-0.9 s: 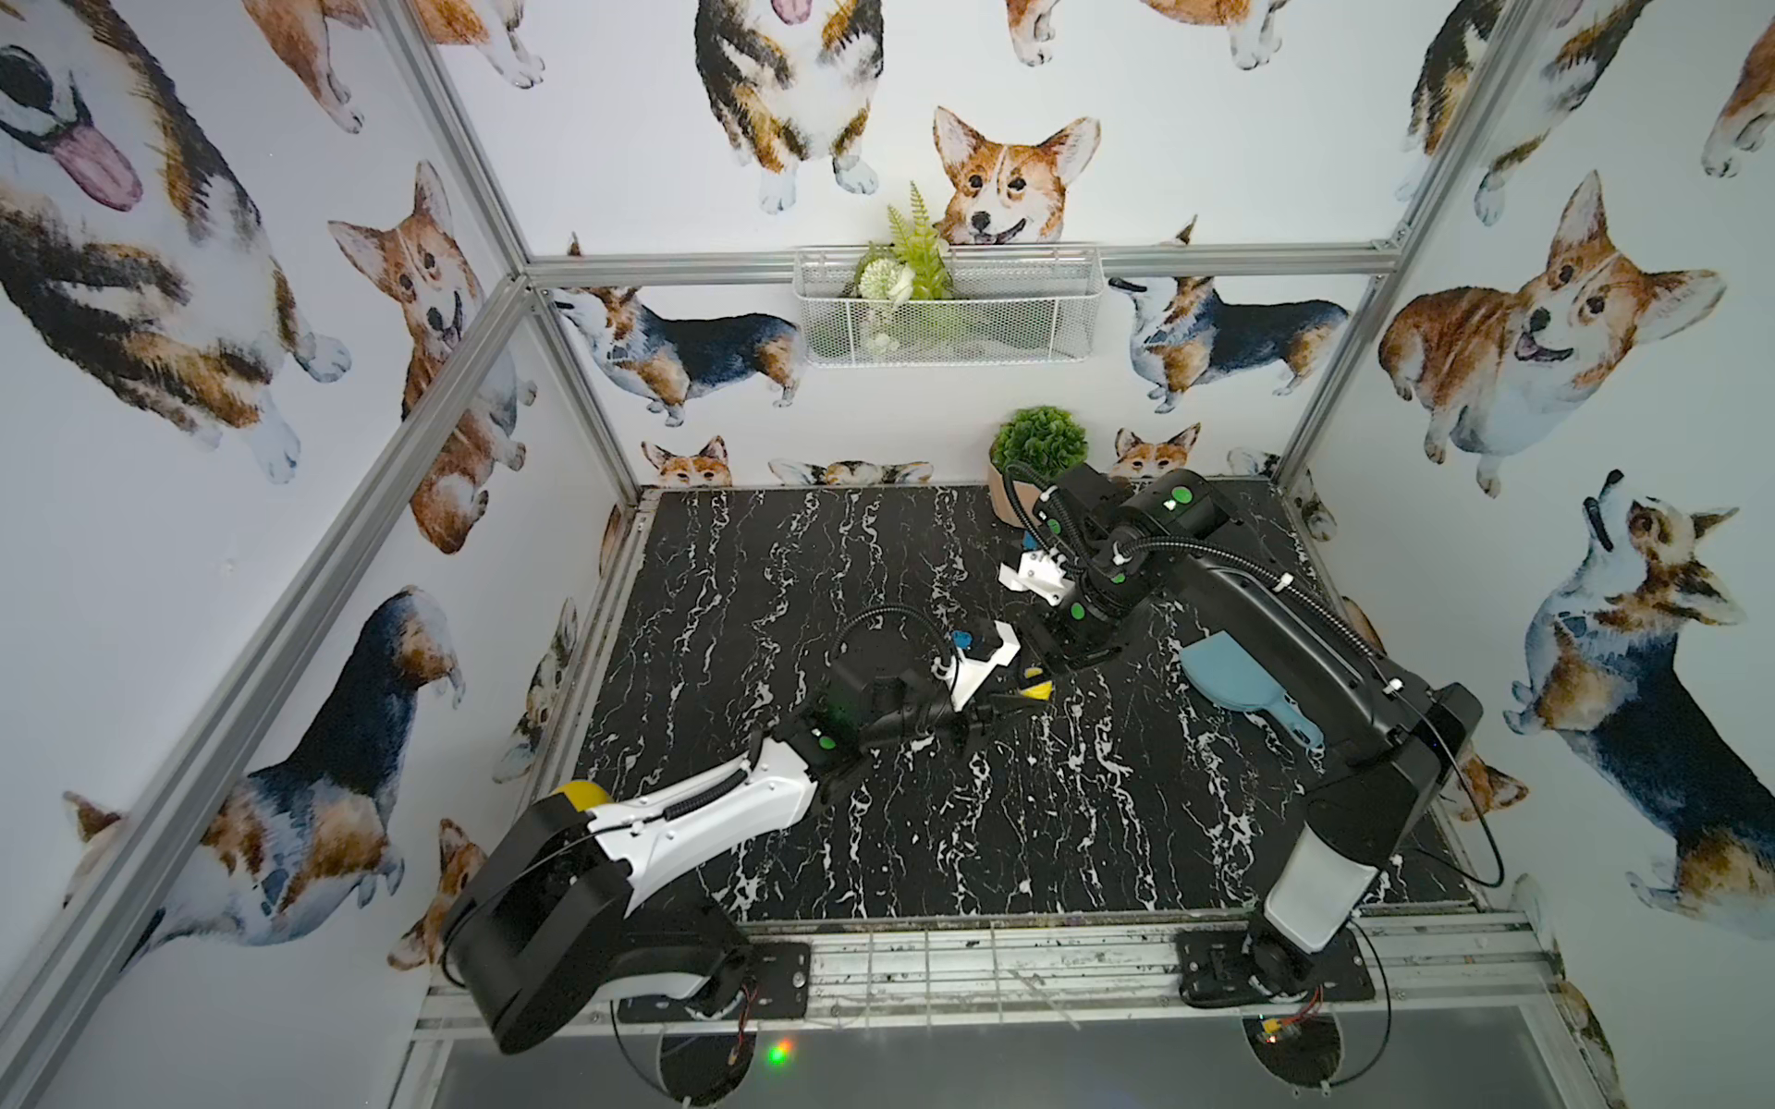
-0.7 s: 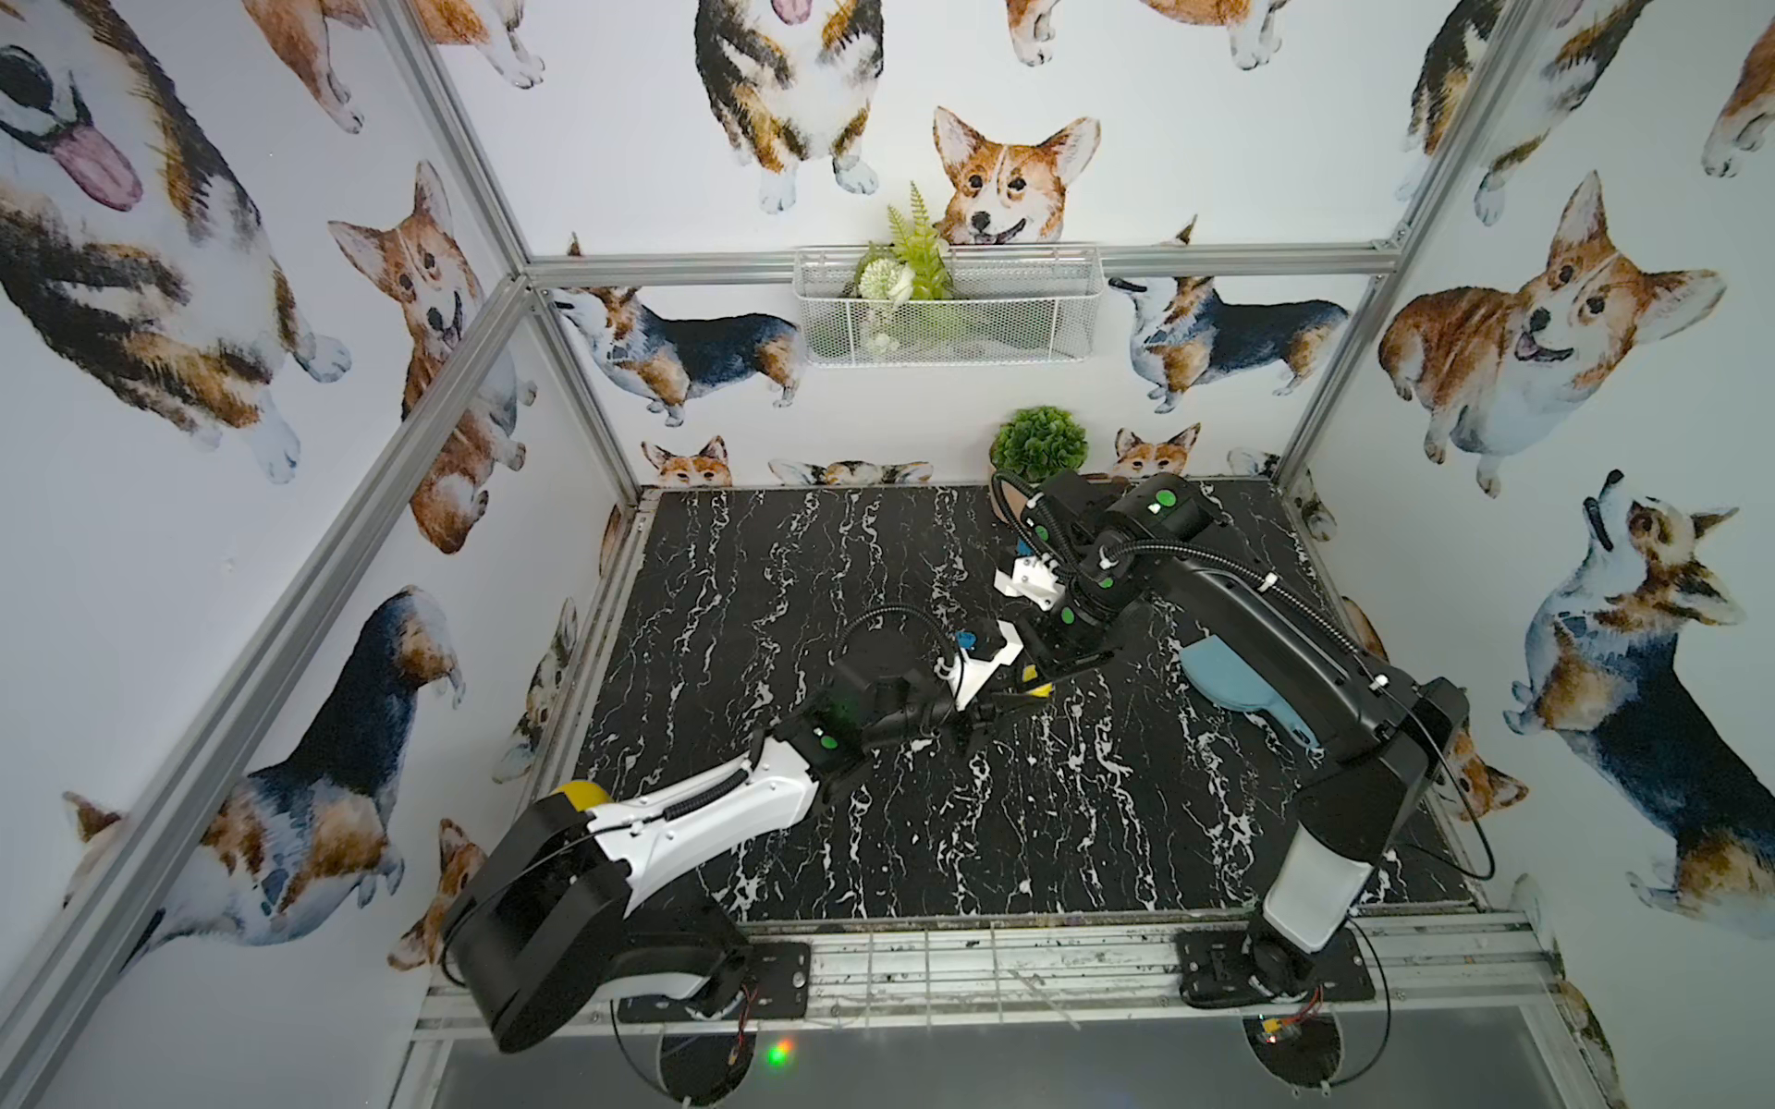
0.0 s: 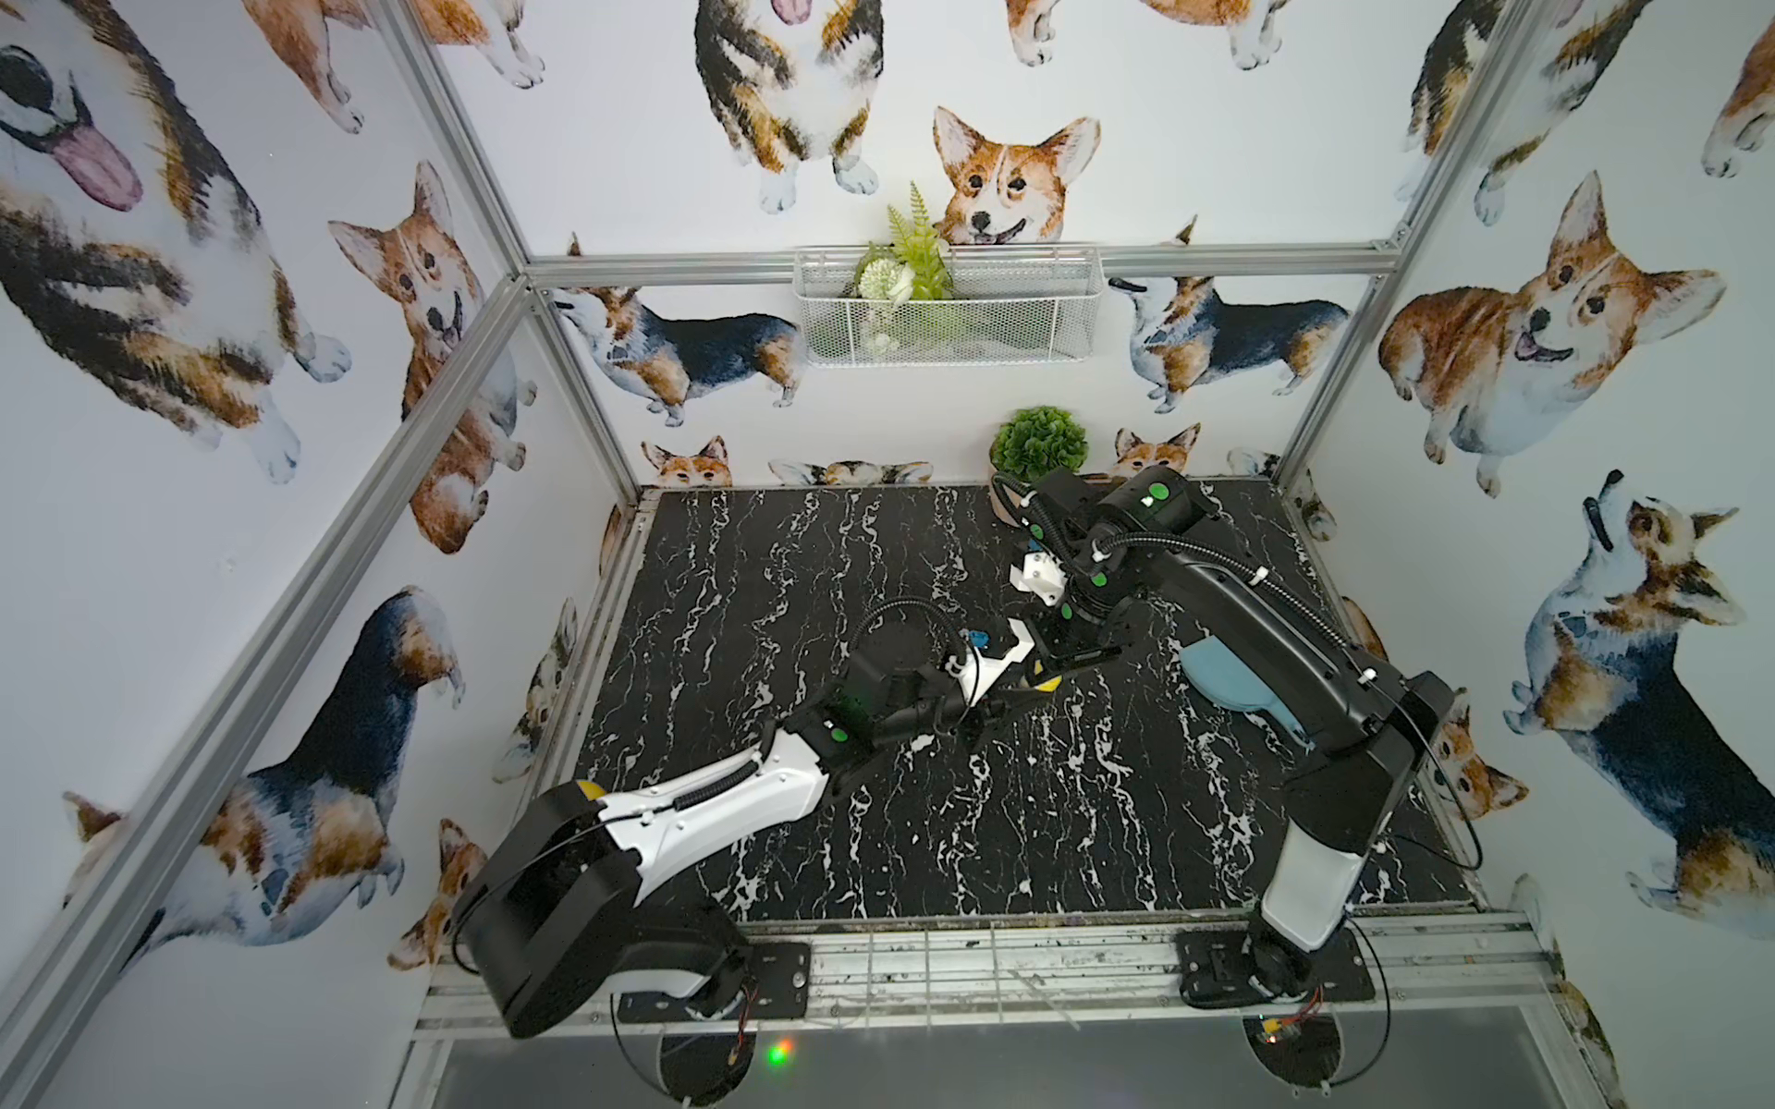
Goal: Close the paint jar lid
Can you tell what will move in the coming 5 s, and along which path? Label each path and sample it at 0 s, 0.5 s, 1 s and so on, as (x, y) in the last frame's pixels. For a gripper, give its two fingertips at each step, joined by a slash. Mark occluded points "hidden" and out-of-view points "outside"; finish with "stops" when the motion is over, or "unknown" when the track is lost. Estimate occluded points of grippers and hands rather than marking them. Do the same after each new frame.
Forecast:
small yellow paint jar: (1043, 679) (1034, 690) (1034, 687) (1035, 679) (1037, 671) (1037, 663) (1040, 658) (1071, 668) stops
left gripper: (1057, 693)/(1048, 674) (1048, 704)/(1043, 685) (1045, 701)/(1040, 681) (1043, 690)/(1035, 674) (1049, 684)/(1039, 672) (1046, 679)/(1034, 668) (1030, 699)/(1003, 684) (969, 736)/(948, 716) (949, 754)/(935, 732) (946, 748)/(935, 724) (898, 653)/(887, 616)
right gripper: (1026, 674)/(1046, 665) (1032, 682)/(1051, 679) (1031, 676)/(1051, 676) (1023, 668)/(1046, 668) (1021, 662)/(1046, 664) (1018, 660)/(1046, 663) (1026, 652)/(1053, 652) (1057, 663)/(1085, 660) (1059, 665)/(1093, 662) (1061, 652)/(1096, 650) (1130, 622)/(1150, 627)

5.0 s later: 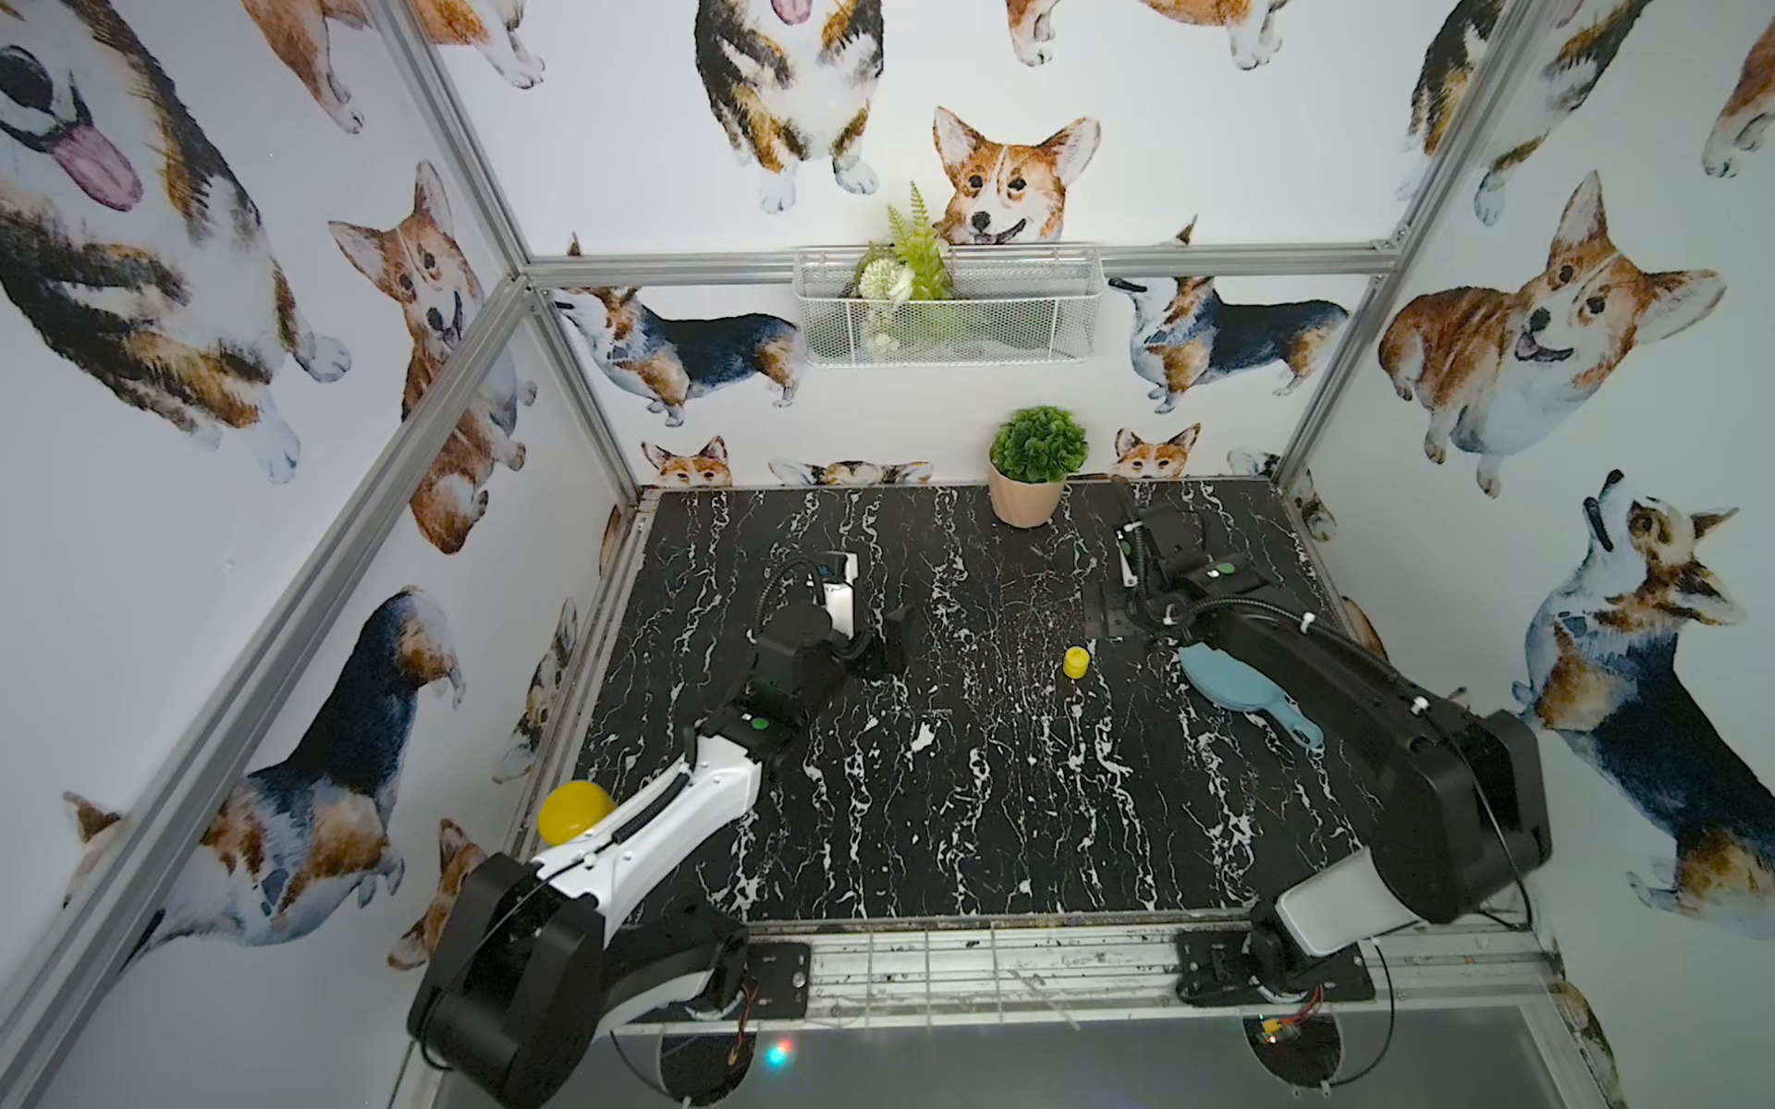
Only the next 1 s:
left gripper: (907, 657)/(899, 618) (798, 618)/(767, 605) (795, 670)/(762, 662)
right gripper: (1126, 618)/(1145, 624) (1174, 664)/(1202, 664) (1177, 671)/(1207, 671)

